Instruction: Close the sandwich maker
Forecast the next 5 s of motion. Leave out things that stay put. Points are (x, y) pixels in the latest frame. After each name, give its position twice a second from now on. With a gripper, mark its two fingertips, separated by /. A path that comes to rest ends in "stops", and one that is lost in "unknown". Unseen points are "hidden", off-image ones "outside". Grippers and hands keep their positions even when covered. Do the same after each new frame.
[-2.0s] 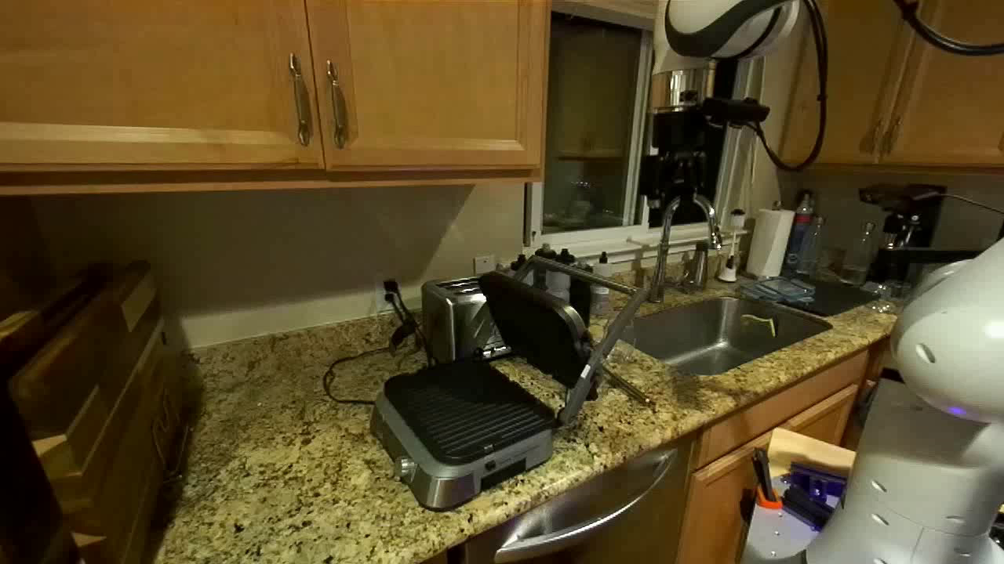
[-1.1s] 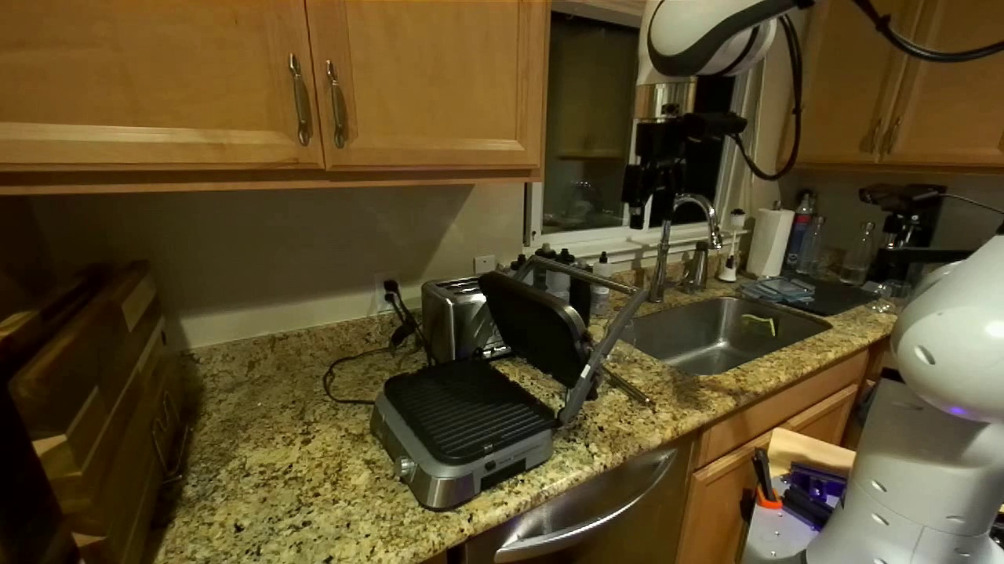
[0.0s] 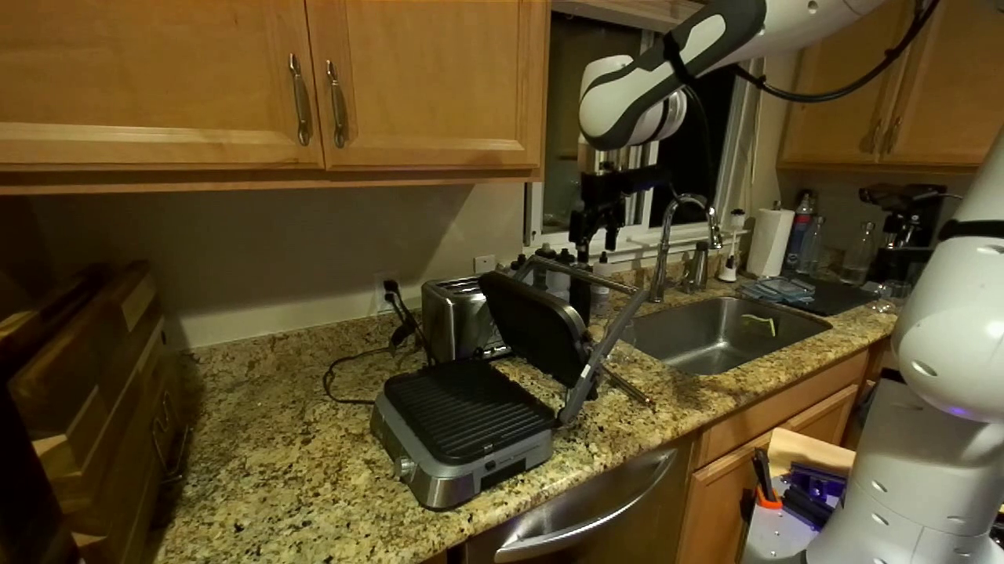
sandwich maker lid with handle: (549, 326) (549, 326) (549, 326) (549, 326) (548, 326) (546, 325) (541, 324) (537, 323) (537, 323) (530, 323) (507, 327)
gripper: (609, 249)/(584, 261) (608, 255)/(583, 266) (594, 270)/(569, 281) (590, 277)/(567, 287) (585, 288)/(574, 292) (582, 290)/(579, 291) (575, 286)/(573, 287) (563, 282)/(561, 283) (563, 282)/(561, 283) (557, 284)/(555, 285) (508, 283)/(506, 284)

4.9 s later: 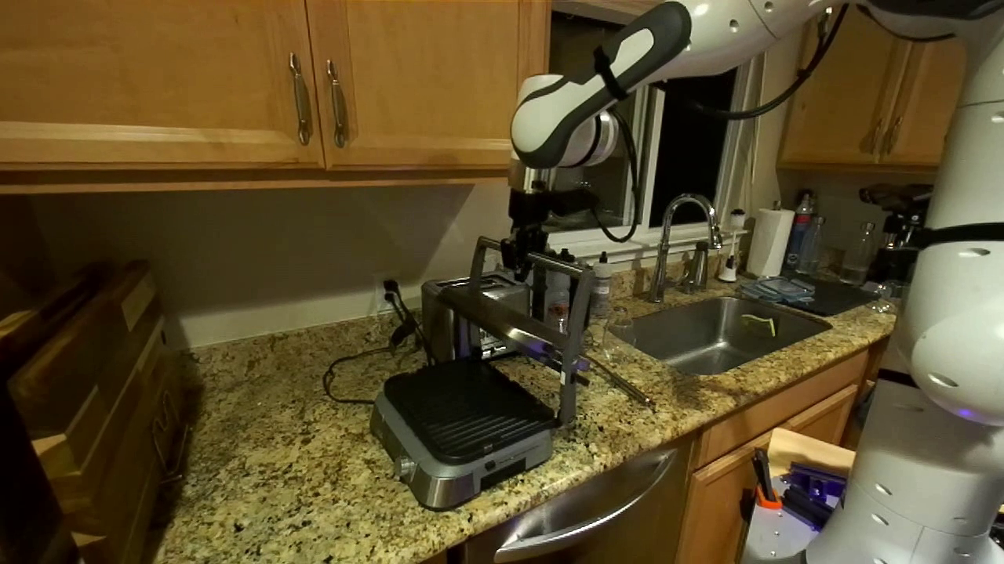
sandwich maker lid with handle: (515, 323) (488, 339) (475, 368) (472, 381) stops
gripper: (523, 281)/(521, 282) (469, 304)/(467, 305) (434, 341)/(432, 342) (419, 364)/(417, 365) (408, 382)/(406, 384) (404, 386)/(402, 388) (401, 380)/(400, 381) (398, 384)/(397, 384) (391, 380)/(390, 380) (398, 373)/(385, 380) (418, 337)/(395, 351)

